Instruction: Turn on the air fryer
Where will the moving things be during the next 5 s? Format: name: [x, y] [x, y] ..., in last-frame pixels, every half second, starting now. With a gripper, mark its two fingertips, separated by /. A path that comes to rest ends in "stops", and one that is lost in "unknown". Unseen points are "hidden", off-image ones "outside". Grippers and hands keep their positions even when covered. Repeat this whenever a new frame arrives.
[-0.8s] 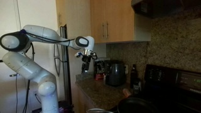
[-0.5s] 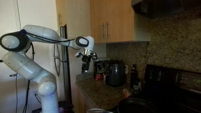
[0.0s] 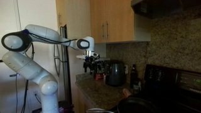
gripper: [91, 74]/[86, 73] [92, 73]/[86, 72] [95, 72]/[89, 71] [96, 75]/[91, 73] [99, 74]/[94, 73] [99, 73]/[95, 71] [101, 67]/[97, 65] [102, 70]/[98, 68] [102, 70]/[99, 68] [104, 70]/[100, 68] [104, 71]/[100, 69]

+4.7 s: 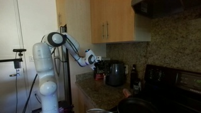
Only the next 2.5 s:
gripper: [104, 70]/[100, 68] [104, 72]/[101, 69] [106, 71]/[103, 69] [106, 72]/[102, 69] [103, 73]/[100, 70] [96, 67]/[93, 66]

